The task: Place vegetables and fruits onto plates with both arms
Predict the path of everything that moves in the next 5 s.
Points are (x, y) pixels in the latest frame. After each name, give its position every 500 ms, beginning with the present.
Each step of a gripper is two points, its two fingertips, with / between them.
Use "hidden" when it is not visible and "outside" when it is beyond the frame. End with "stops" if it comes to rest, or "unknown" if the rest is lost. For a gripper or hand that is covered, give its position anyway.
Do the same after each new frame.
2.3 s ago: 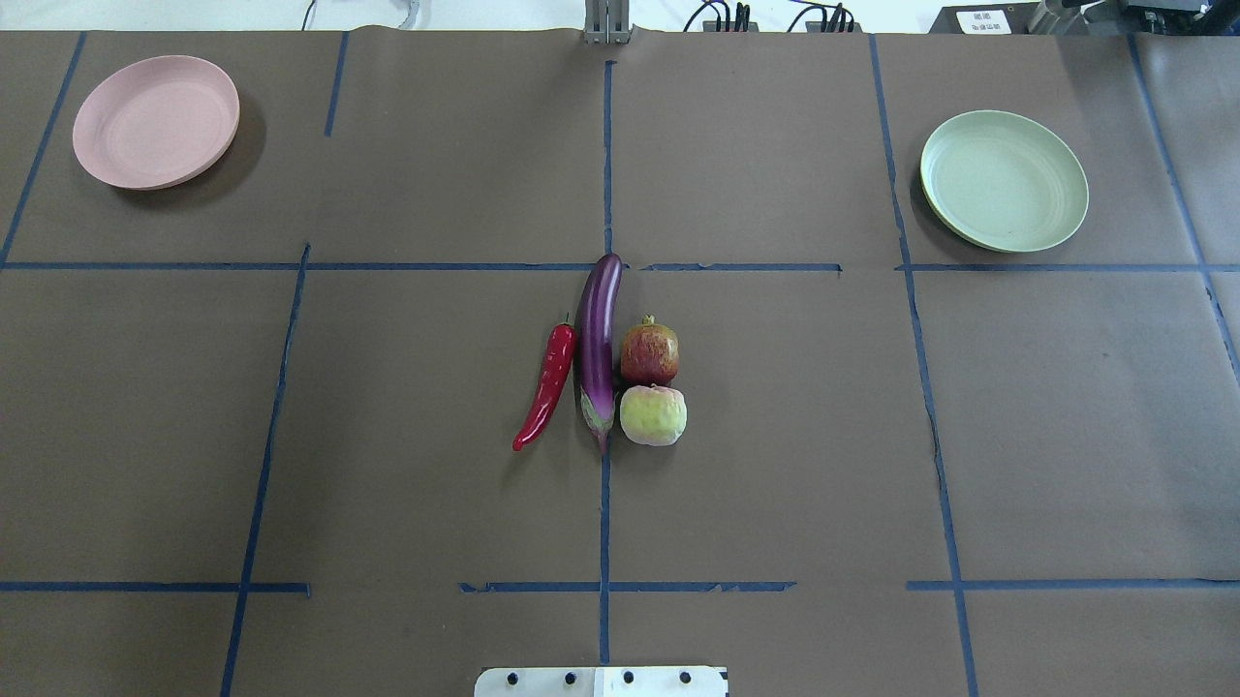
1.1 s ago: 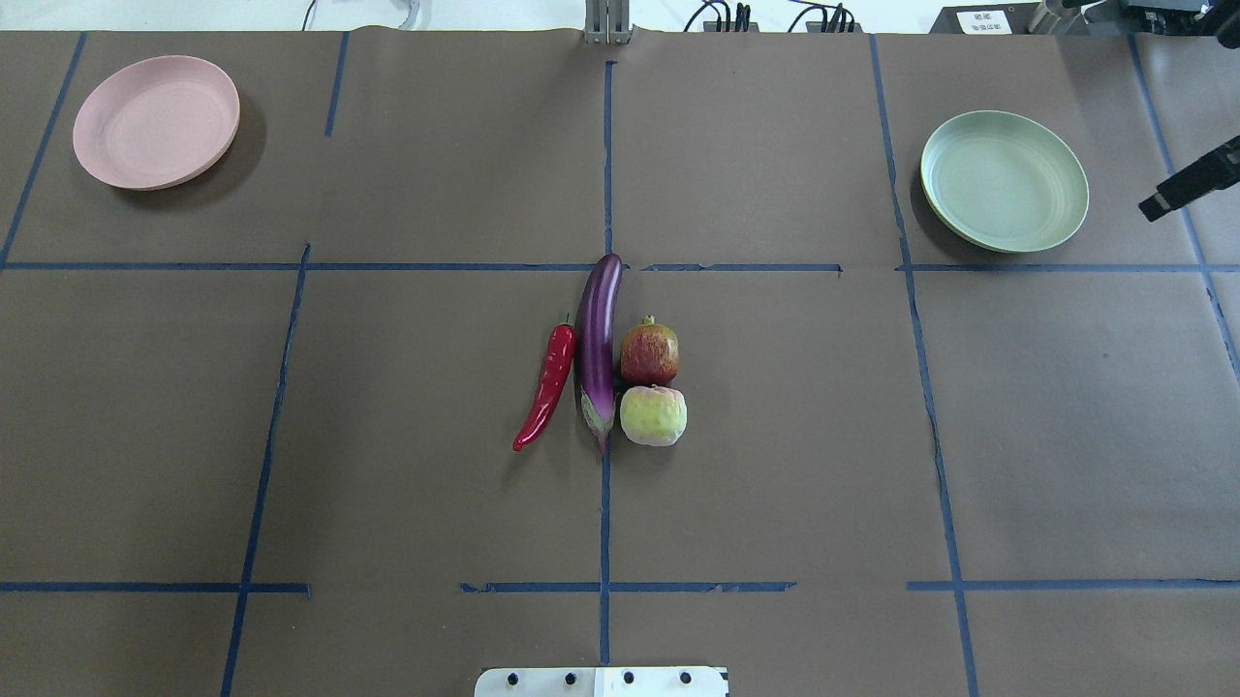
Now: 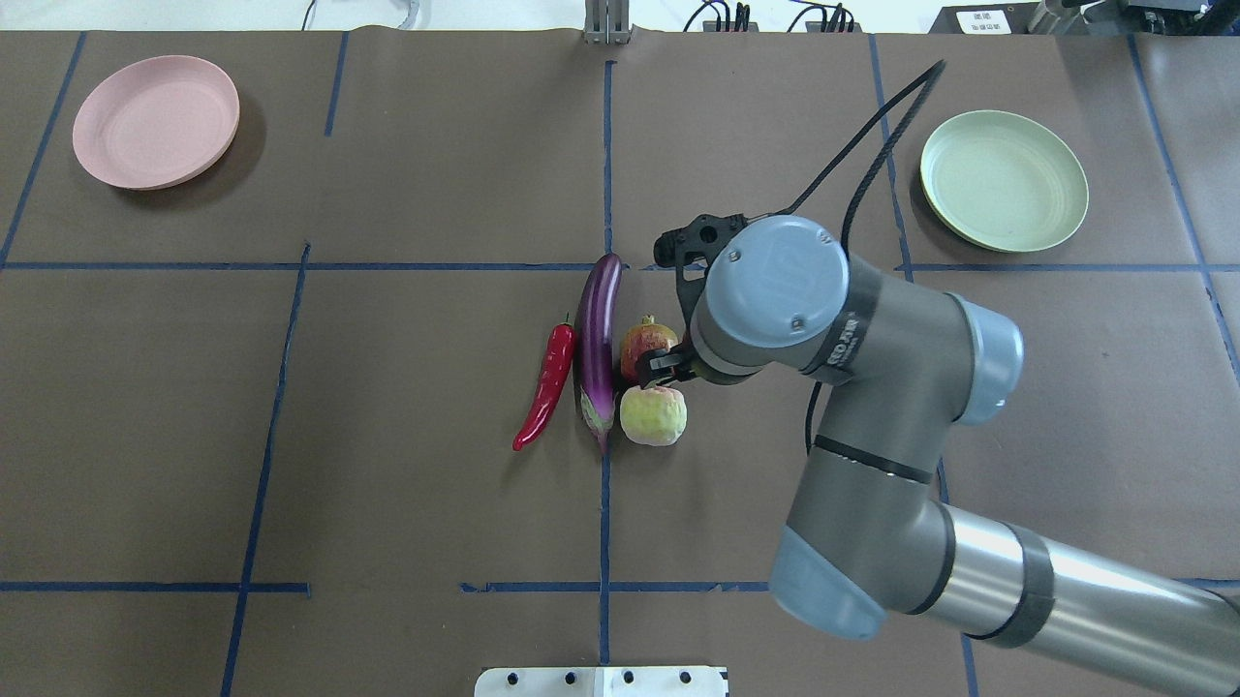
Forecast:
pale green peach: (653, 414) (653, 414) (653, 414) (653, 414) (650, 410) (685, 339) (784, 213) (912, 156) (1020, 155) (1049, 197) (1045, 204)
robot's right gripper: (670, 371)/(747, 350) (612, 396)/(686, 377) (616, 406)/(688, 387) (616, 410)/(685, 391) (619, 411)/(678, 395) (634, 347)/(702, 331) (768, 189)/(832, 164) (902, 135)/(950, 109) (991, 165)/(1030, 141) (1011, 206)/(1049, 184) (1006, 209)/(1054, 184)

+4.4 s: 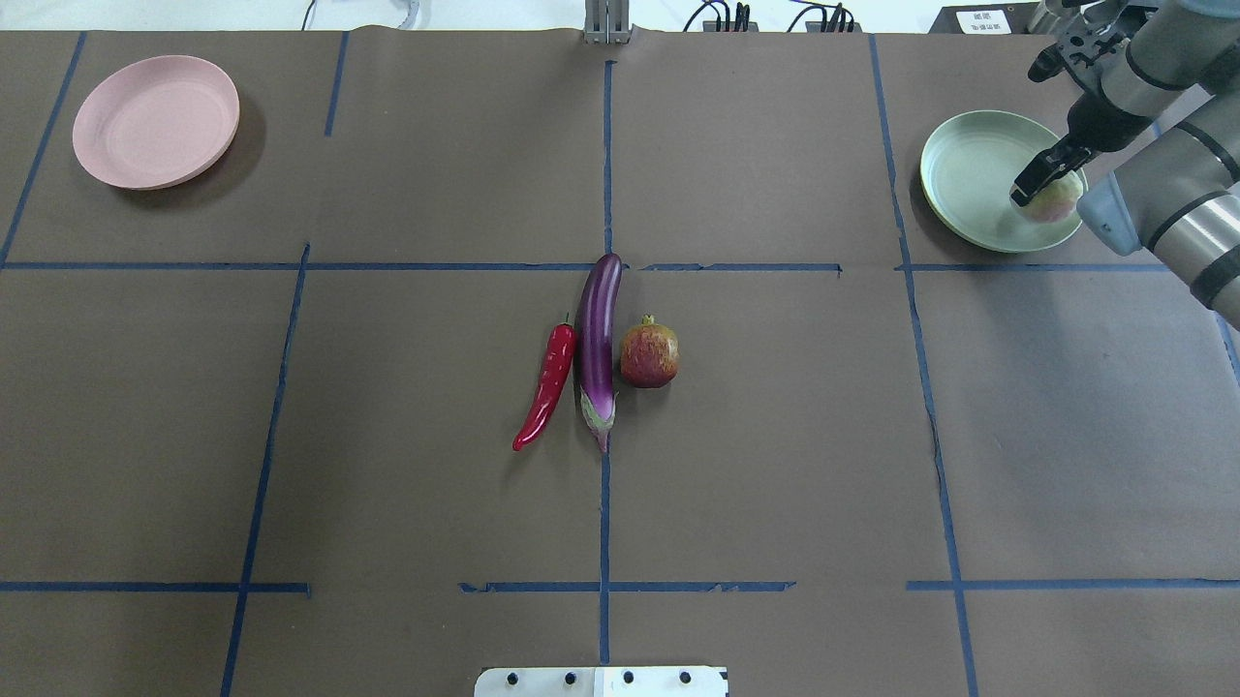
purple eggplant: (599, 348) (599, 348) (599, 348) (599, 348) (599, 348) (599, 348) (599, 348) (599, 348) (598, 348) (570, 300) (434, 177)
robot's left gripper: outside outside outside outside (160, 254)/(232, 266) (382, 324)/(466, 322) (537, 358)/(609, 348) (568, 400)/(631, 393) (571, 411)/(625, 407) (583, 382)/(611, 378) (444, 257)/(468, 248)
robot's right gripper: (1012, 201)/(1050, 179) (1004, 214)/(1050, 188) (1071, 154)/(1128, 135) (1236, 180)/outside outside stops

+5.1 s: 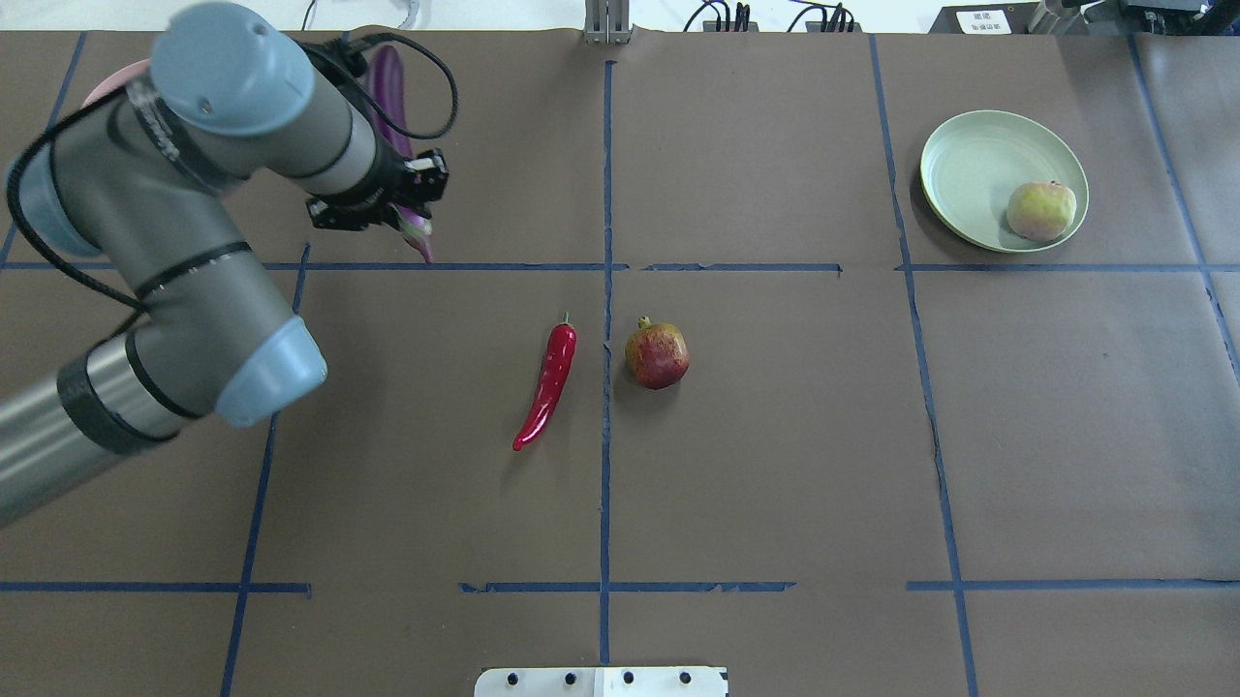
purple eggplant: (395, 145) (212, 61) (135, 75) (131, 89) (133, 93) (146, 93) stops
robot's left gripper: (403, 225)/(426, 216) (190, 120)/(215, 117) (111, 124)/(135, 125) (98, 130)/(130, 133) (50, 114)/(121, 116) (37, 115)/(112, 116) (36, 120)/(112, 122) (40, 123)/(116, 123) (55, 128)/(130, 127) stops
robot's right gripper: outside outside outside outside outside (1073, 208)/(1128, 178) (835, 229)/(892, 195) (667, 293)/(731, 262) (621, 340)/(687, 310) (622, 360)/(687, 331) (622, 366)/(679, 339)

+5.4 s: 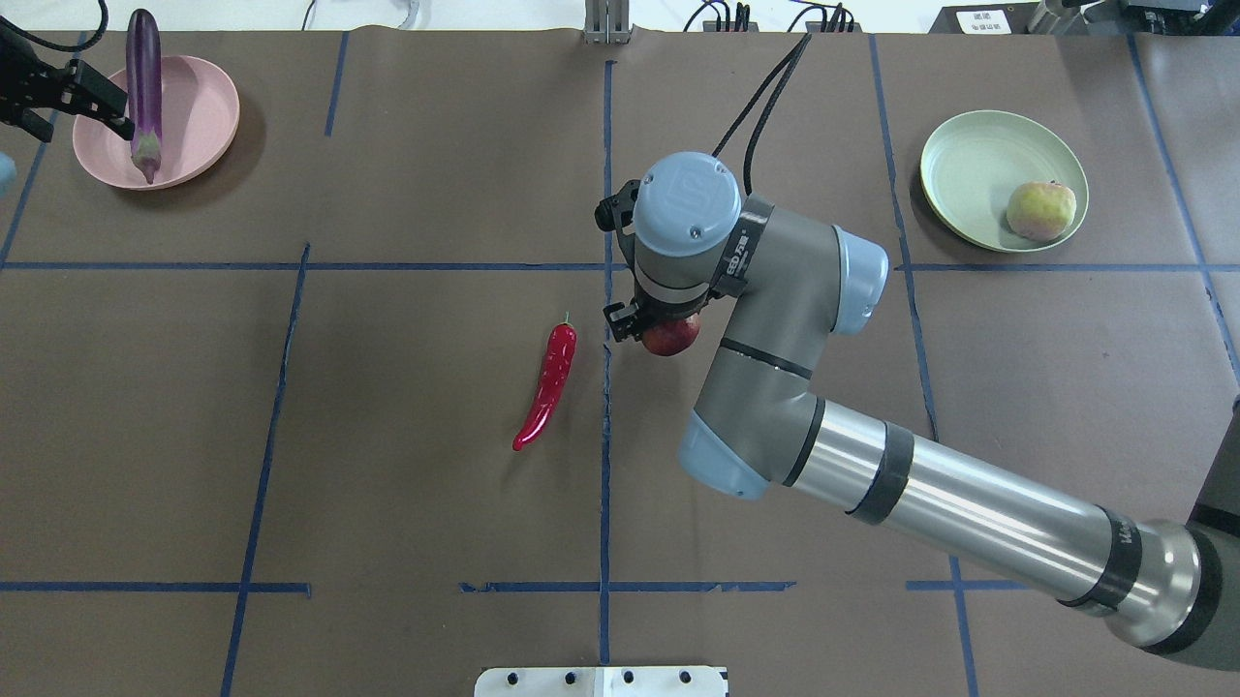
red pomegranate: (668, 323) (781, 203) (933, 130) (975, 163) stops
robot's left gripper: (52, 135)/(128, 134) (60, 140)/(135, 139) (69, 145)/(143, 145) (78, 148)/(153, 147) (84, 152)/(158, 150) (149, 174)/(221, 176) (308, 227)/(377, 229) (439, 297)/(510, 299) (514, 353)/(573, 358) (543, 364)/(590, 368) (548, 367)/(577, 369)
robot's right gripper: (635, 334)/(686, 311) (747, 200)/(801, 187) (895, 140)/(945, 125) (941, 175)/(986, 161) (955, 154)/(1012, 137) (1065, 121)/(1130, 111) outside outside outside stops

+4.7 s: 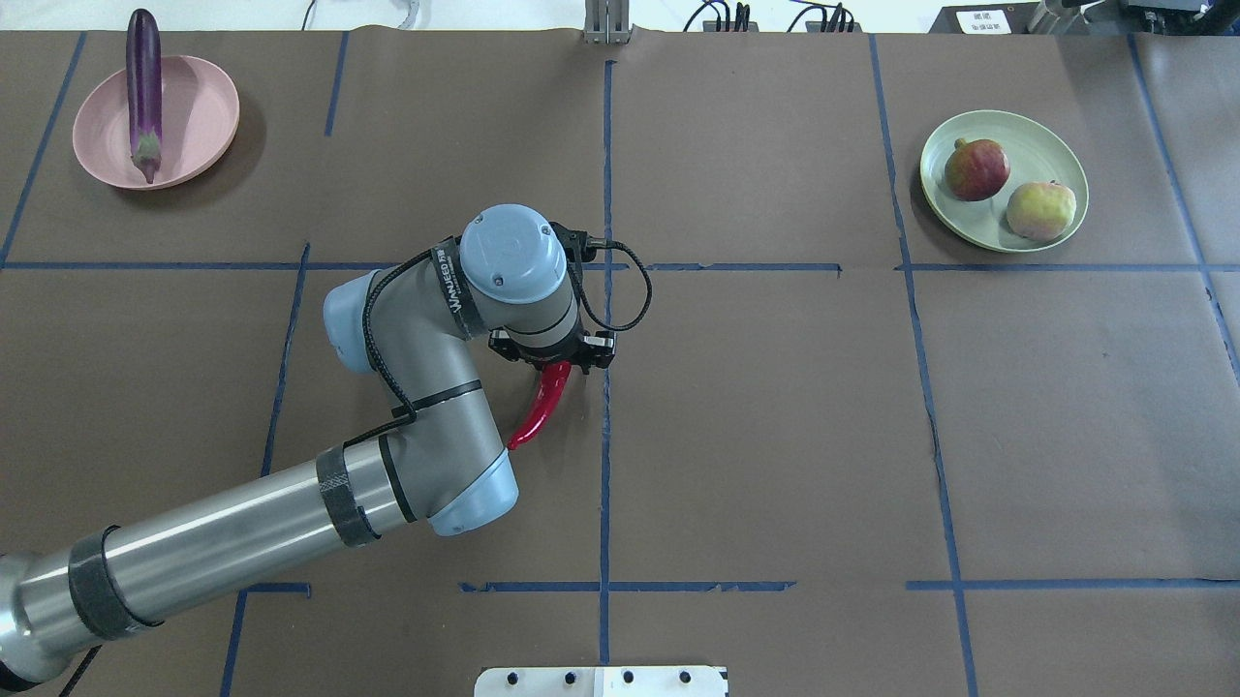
red chili pepper: (548, 385) (527, 359) (407, 246) (290, 158) (232, 143) (176, 128) stops
robot's left gripper: (543, 365)/(587, 369) (542, 357)/(566, 359) (422, 229)/(448, 226) (230, 122)/(256, 120) (161, 105)/(187, 106) (121, 79)/(190, 87) (39, 69)/(110, 74) outside outside outside outside

